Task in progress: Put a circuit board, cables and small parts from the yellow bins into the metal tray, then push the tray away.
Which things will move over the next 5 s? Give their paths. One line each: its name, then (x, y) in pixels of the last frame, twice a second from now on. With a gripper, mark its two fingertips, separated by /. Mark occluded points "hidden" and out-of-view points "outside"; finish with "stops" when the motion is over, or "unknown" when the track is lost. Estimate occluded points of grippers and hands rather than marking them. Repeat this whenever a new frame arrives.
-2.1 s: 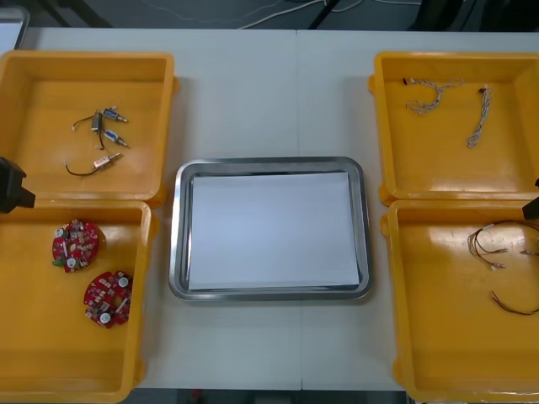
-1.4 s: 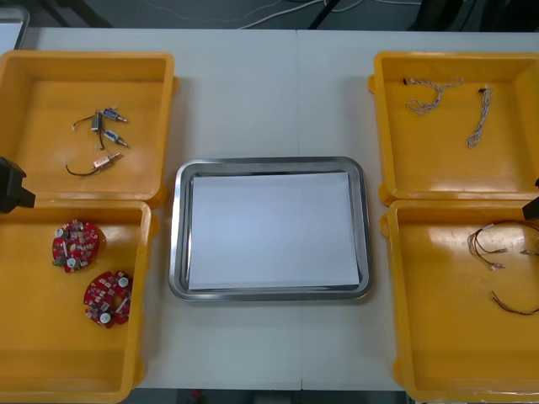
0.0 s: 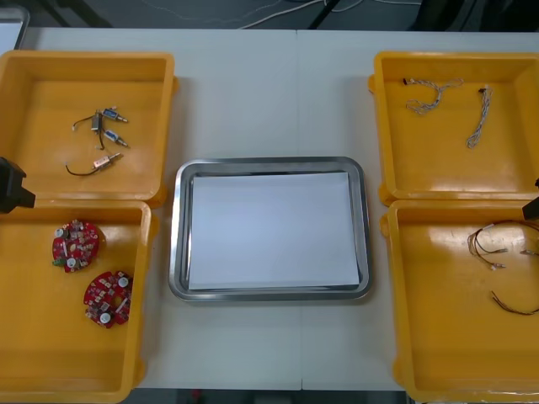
left gripper: (25, 175)/(34, 202) (25, 175)/(34, 202) (25, 175)/(34, 202) (25, 175)/(34, 202) (25, 189)/(33, 212) (24, 202)/(32, 221) (21, 219)/(29, 235) (22, 230)/(31, 244) (35, 243)/(42, 251) (38, 263)/(45, 274) (65, 276)/(69, 288)
right gripper: (524, 214)/(536, 183) (524, 214)/(536, 183) (524, 214)/(536, 183) (524, 214)/(536, 183) (523, 221)/(536, 189) (523, 227)/(535, 195) (534, 237)/(537, 205) outside (537, 310)/(536, 277) (537, 318)/(526, 284) (532, 321)/(515, 285)

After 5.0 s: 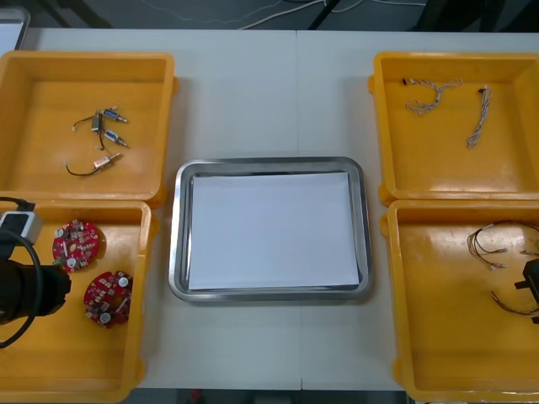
red, black and yellow cable: (527, 288) (527, 288) (527, 288) (527, 286) (523, 280) (517, 281) (502, 285) (490, 295) (479, 293) (472, 293) (472, 293)
left gripper: (65, 276)/(69, 288) (85, 289)/(89, 304) (102, 299)/(105, 317) (109, 302)/(111, 322) (115, 305)/(115, 324) (110, 309)/(110, 327) (96, 317)/(94, 338) (110, 313)/(107, 335) (119, 308)/(117, 331) (123, 307)/(120, 329) (121, 307)/(119, 327)
right gripper: (532, 321)/(515, 285) (524, 323)/(508, 289) (517, 326)/(502, 292) (513, 323)/(502, 297) (509, 314)/(506, 308) (506, 316)/(502, 309) (493, 319)/(488, 311) (484, 335)/(478, 323) (491, 346)/(475, 317) (497, 339)/(475, 303) (500, 320)/(477, 286)

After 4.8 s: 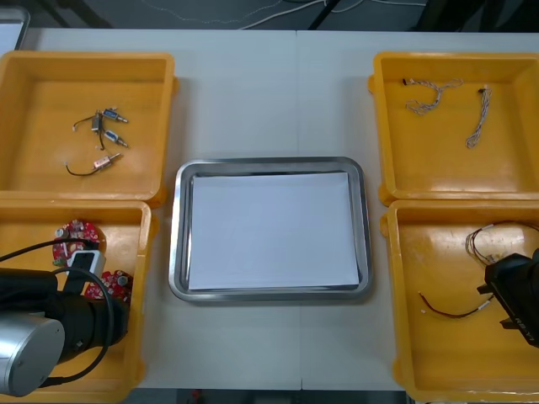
round red circuit board: (109, 298) (107, 297) (103, 295) (87, 293) (68, 300) (51, 308) (42, 310) stops
red, black and yellow cable: (472, 293) (472, 293) (472, 293) (472, 293) (472, 293) (471, 292) (470, 290) (472, 287) (483, 280) (490, 270) (483, 250)
left gripper: (122, 307)/(120, 328) (119, 307)/(117, 324) (113, 306)/(113, 320) (98, 304)/(97, 318) (79, 312)/(78, 325) (61, 320)/(60, 333) (53, 321)/(52, 334) (49, 316)/(47, 337) (39, 307)/(37, 330) (37, 294)/(37, 316) (46, 286)/(47, 308)
right gripper: (501, 324)/(478, 290) (499, 313)/(477, 280) (498, 306)/(476, 275) (497, 317)/(476, 286) (490, 320)/(470, 290) (482, 318)/(466, 292) (478, 310)/(469, 297) (480, 304)/(476, 298) (504, 294)/(499, 287) (511, 277)/(508, 270) (499, 259)/(495, 252)

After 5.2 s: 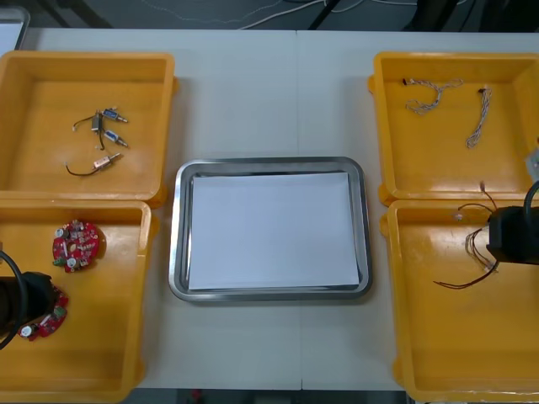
round red circuit board: (41, 311) (41, 311) (41, 311) (41, 311) (41, 311) (41, 311) (41, 310) (34, 295) (9, 278) (4, 261) (35, 222)
red, black and yellow cable: (478, 240) (475, 231) (473, 222) (471, 220) (469, 223) stops
left gripper: (51, 284)/(52, 306) (53, 286)/(56, 308) (56, 288)/(60, 310) (59, 289)/(63, 311) (62, 290)/(65, 312) (64, 292)/(67, 312) (65, 294)/(68, 308) (57, 283)/(61, 297) (33, 270)/(37, 288) (29, 255)/(33, 274) (59, 219)/(61, 238)
right gripper: (491, 252)/(488, 245) (491, 246)/(488, 239) (491, 240)/(488, 232) (490, 239)/(487, 231) (488, 241)/(485, 234) stops

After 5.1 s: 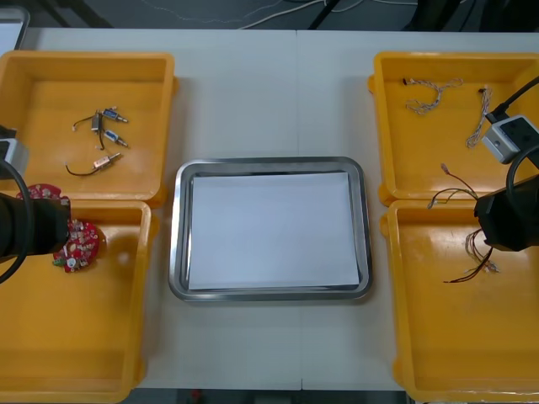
round red circuit board: (41, 214) (87, 209) hidden hidden hidden hidden hidden hidden hidden hidden hidden
left gripper: (65, 211)/(67, 231) (108, 206)/(108, 225) (145, 204)/(144, 223) (182, 205)/(180, 223) (214, 214)/(212, 232) (233, 227)/(229, 244) (235, 236)/(232, 252) (237, 245)/(234, 260) (238, 250)/(235, 264) (239, 249)/(235, 265) (240, 244)/(235, 269)

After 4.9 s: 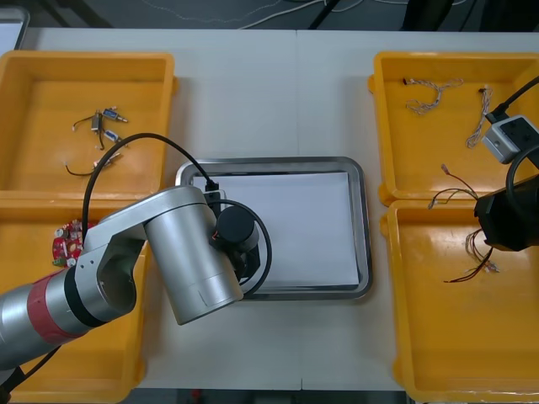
red, black and yellow cable: (467, 225) (467, 224) (443, 226) (399, 238) (353, 247) (319, 254) (306, 264) (300, 268) stops
left gripper: (239, 245)/(234, 268) (233, 235)/(229, 264) (199, 206)/(196, 237) (155, 169)/(152, 197) (122, 145)/(120, 170) (97, 130)/(95, 155) (80, 116)/(79, 141) (74, 108)/(73, 133) (81, 120)/(80, 143) (99, 141)/(100, 159) (102, 145)/(105, 161)
right gripper: (487, 243)/(483, 236) (487, 243)/(483, 235) (463, 244)/(459, 237) (418, 251)/(413, 245) (371, 253)/(365, 248) (335, 254)/(329, 250) (321, 258)/(314, 256) (314, 261)/(305, 259) (315, 262)/(300, 258) (323, 265)/(297, 258) (336, 254)/(307, 244)

